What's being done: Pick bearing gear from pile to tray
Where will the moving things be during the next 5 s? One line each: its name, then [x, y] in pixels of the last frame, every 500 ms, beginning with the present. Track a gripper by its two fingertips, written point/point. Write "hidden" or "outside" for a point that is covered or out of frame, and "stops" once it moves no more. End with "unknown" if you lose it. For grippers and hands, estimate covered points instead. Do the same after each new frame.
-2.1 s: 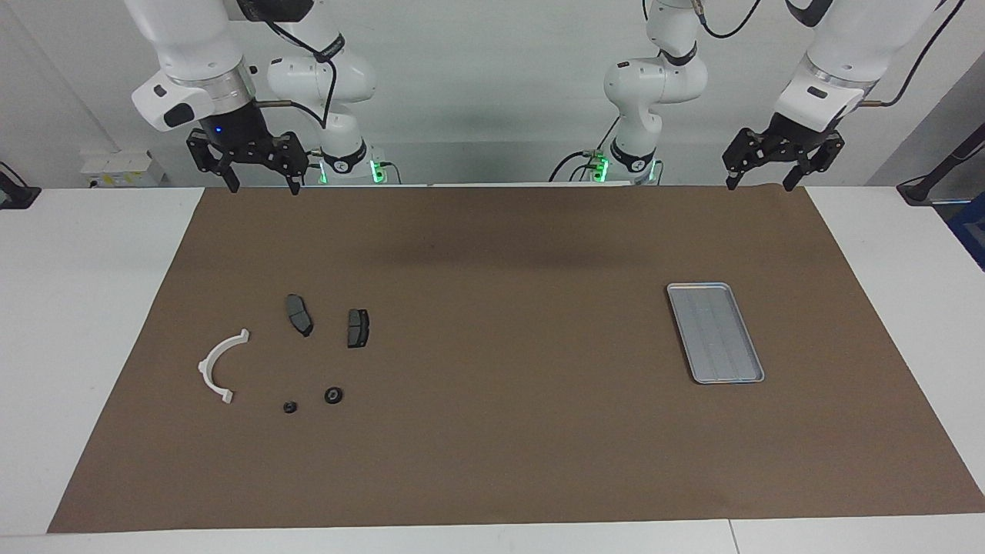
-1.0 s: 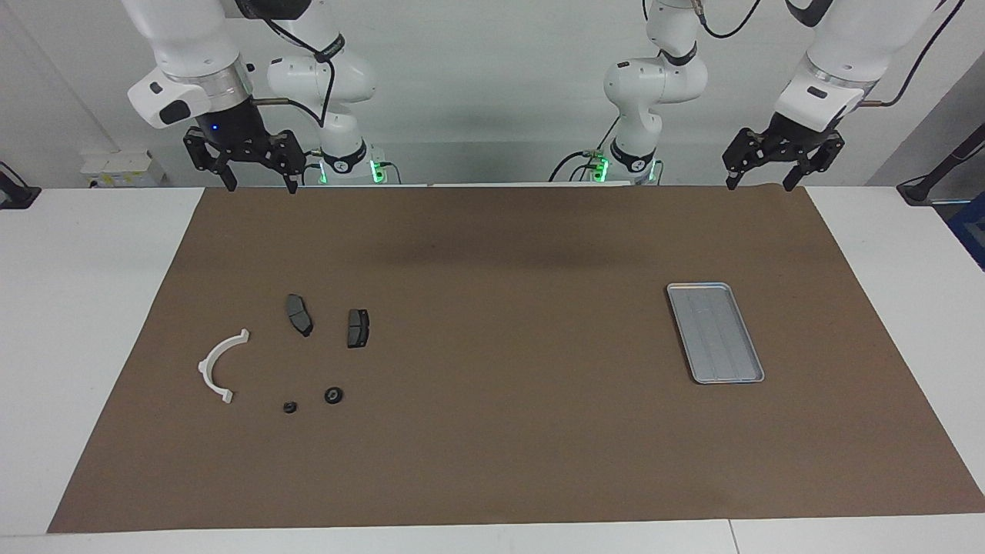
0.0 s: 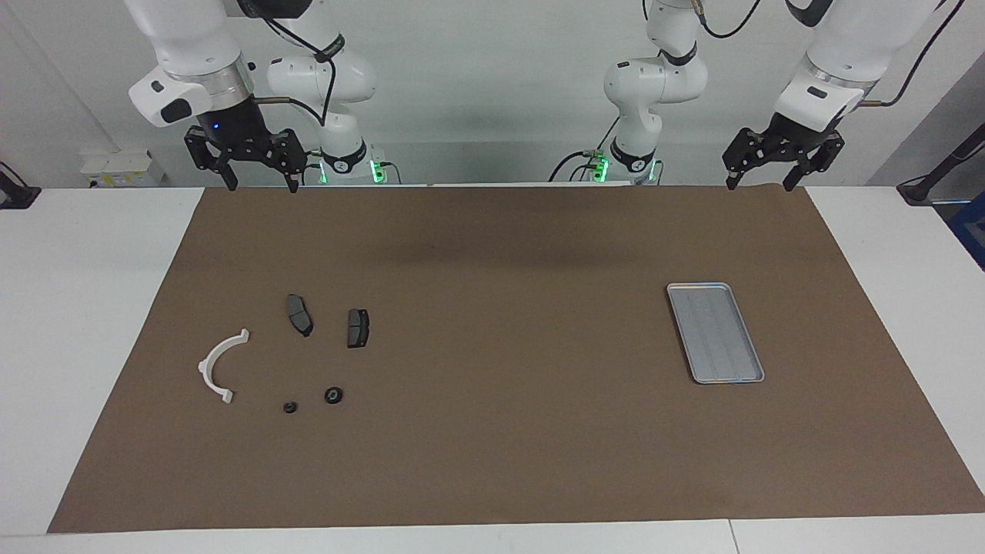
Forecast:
larger black bearing gear: [332, 396] [332, 396] [332, 396] [332, 396] [332, 396] [332, 396] [332, 396] [332, 396] [333, 396] [334, 392] [330, 354]
robot's right gripper: [237, 189]/[293, 191] [253, 247]/[307, 249] [289, 311]/[337, 317] [302, 350]/[346, 359] [312, 374]/[352, 388] [320, 384]/[356, 396] [319, 385]/[356, 397] [322, 394]/[350, 404] [327, 398]/[341, 403] [325, 393]/[340, 398] [316, 355]/[333, 360]

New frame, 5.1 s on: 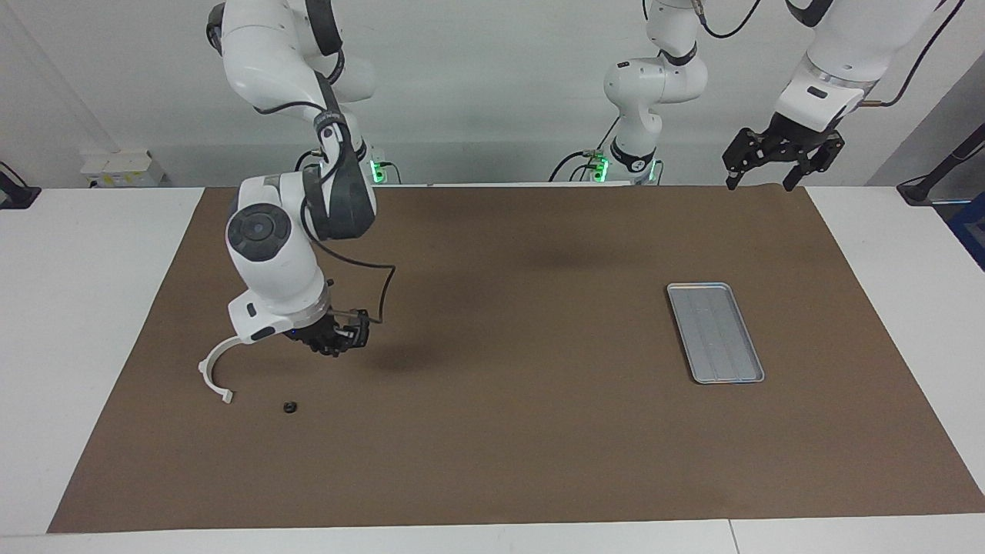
larger black bearing gear: [329, 349] [378, 285] [429, 285] [479, 286] [509, 294] [513, 305] stops
robot's right gripper: [318, 348]/[335, 352] [367, 279]/[386, 284] [461, 252]/[477, 260] [495, 273]/[509, 280] [500, 293]/[513, 300] [505, 309]/[518, 316] [507, 311]/[519, 318] [506, 312]/[519, 318] [496, 308]/[523, 322] [460, 315]/[497, 336] [344, 323]/[391, 338]

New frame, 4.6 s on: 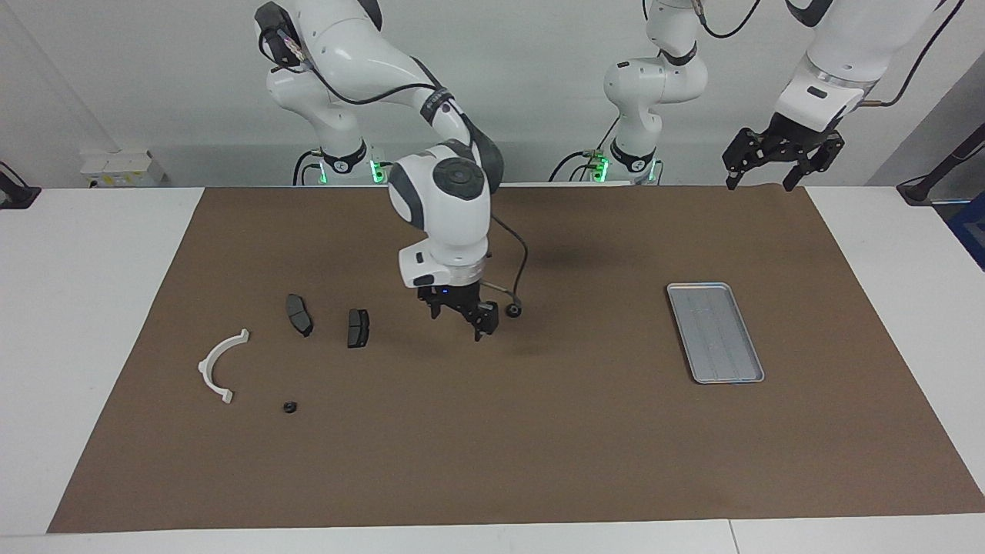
robot's left gripper: [734, 185]/[787, 185] [734, 185]/[787, 185] [737, 185]/[789, 185] [736, 182]/[789, 182] [659, 201]/[710, 200] [586, 226]/[632, 225] [534, 269]/[577, 267] [505, 293]/[546, 290] [499, 311]/[539, 308] stops
robot's right gripper: [439, 317]/[478, 338] [332, 325]/[378, 339] [254, 349]/[304, 356] [236, 363]/[283, 371] [262, 378]/[302, 393] [267, 387]/[306, 401] [270, 387]/[307, 403] [272, 392]/[306, 406] [271, 393]/[305, 408] [274, 398]/[301, 410] [280, 403]/[296, 410]

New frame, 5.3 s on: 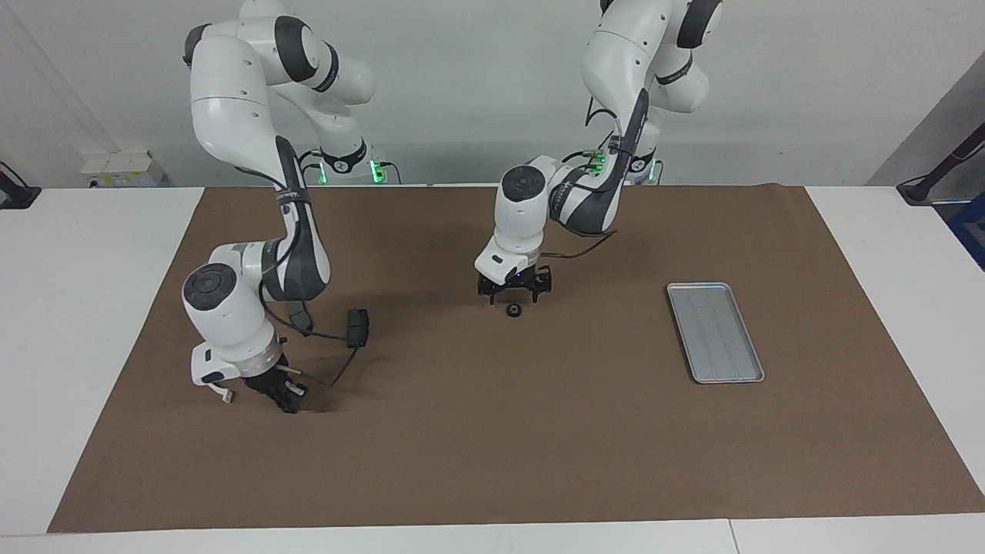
larger black bearing gear: [514, 311] [514, 311] [514, 311] [516, 316] [600, 321] [675, 320] [715, 314] [713, 313] [701, 314] stops
smaller black bearing gear: [289, 408] [289, 407] [291, 400] [285, 364] [298, 346] [349, 329] [430, 304] [490, 286] [520, 287] [528, 308] [531, 321]
robot's left gripper: [492, 304]/[531, 302] [492, 305]/[530, 303] [502, 308]/[517, 308] [508, 312]/[521, 311] [578, 317]/[592, 316] [715, 315]/[729, 316] [734, 307]/[747, 309] [707, 307]/[719, 309] [696, 309]/[708, 311] [698, 308]/[711, 310] [695, 306]/[718, 310]
robot's right gripper: [283, 405]/[293, 409] [283, 404]/[293, 409] [285, 394]/[296, 399] [279, 358]/[290, 363] [288, 344]/[300, 348] [333, 329]/[344, 333] [427, 299]/[437, 304] [494, 278]/[504, 283] [518, 288]/[528, 293] [529, 314]/[539, 318] [527, 322]/[536, 326]

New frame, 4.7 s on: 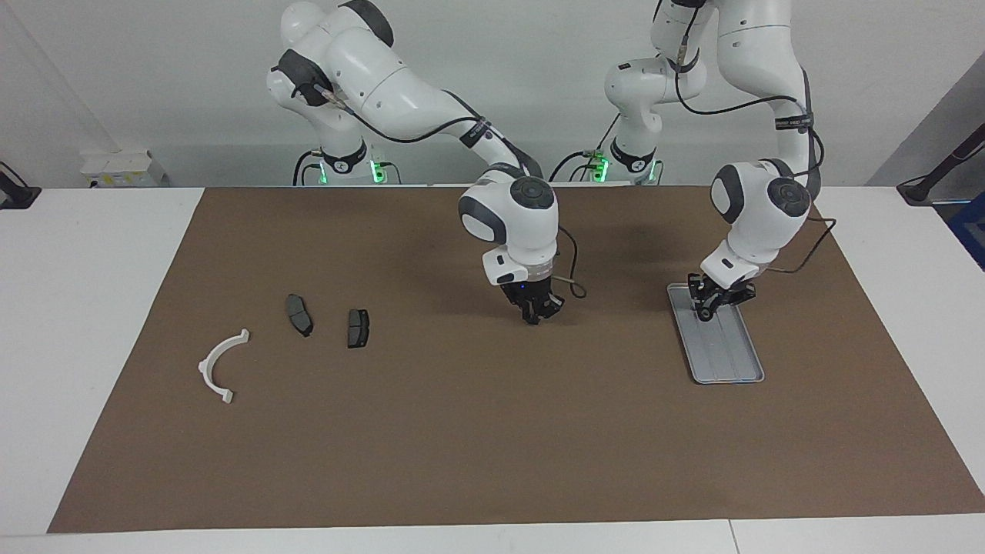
smaller black bearing gear: [531, 320] [531, 322] [531, 323] [531, 323] [531, 323] [531, 323] [531, 323] [531, 323] [536, 324] [553, 326] [714, 321]
robot's left gripper: [699, 308]/[712, 310] [698, 299]/[736, 305] [701, 296]/[748, 298] [615, 316]/[657, 310] [553, 324]/[592, 313] [523, 331]/[561, 320] [514, 324]/[553, 315] [516, 324]/[554, 315] [524, 325]/[545, 320] [547, 328]/[557, 326] [712, 319]/[724, 319]
robot's right gripper: [526, 319]/[536, 323] [526, 322]/[536, 326] [511, 320]/[535, 332] [475, 322]/[511, 345] [406, 325]/[451, 341] [337, 338]/[387, 344] [316, 340]/[367, 344] [307, 341]/[358, 346] [292, 344]/[344, 347] [294, 343]/[346, 346] [288, 334]/[342, 336]

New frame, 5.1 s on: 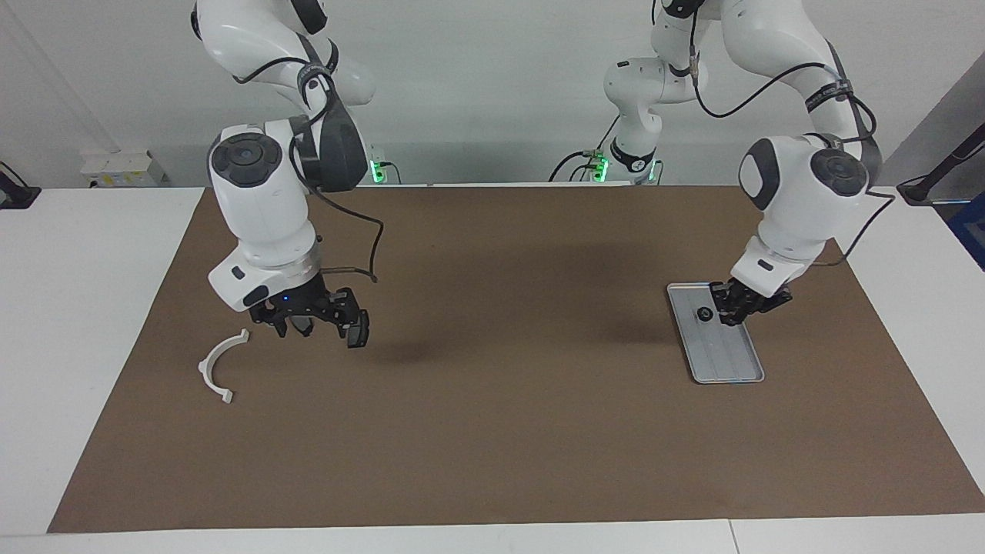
smaller black bearing gear: [729, 320] [740, 335] [739, 347] [728, 349] stops
robot's left gripper: [723, 319]/[735, 320] [737, 338]/[748, 338] [736, 347]/[747, 348] [725, 349]/[735, 350] [716, 349]/[727, 350] [706, 345]/[740, 348] [756, 300]/[805, 296] [756, 221]/[804, 214] [741, 199]/[791, 194] [736, 195]/[786, 192] [725, 194]/[777, 195]
robot's right gripper: [286, 333]/[341, 334] [268, 305]/[325, 303] [263, 260]/[320, 260] [260, 247]/[317, 247] [248, 232]/[306, 230] [263, 199]/[318, 198] [261, 200]/[316, 199] stops

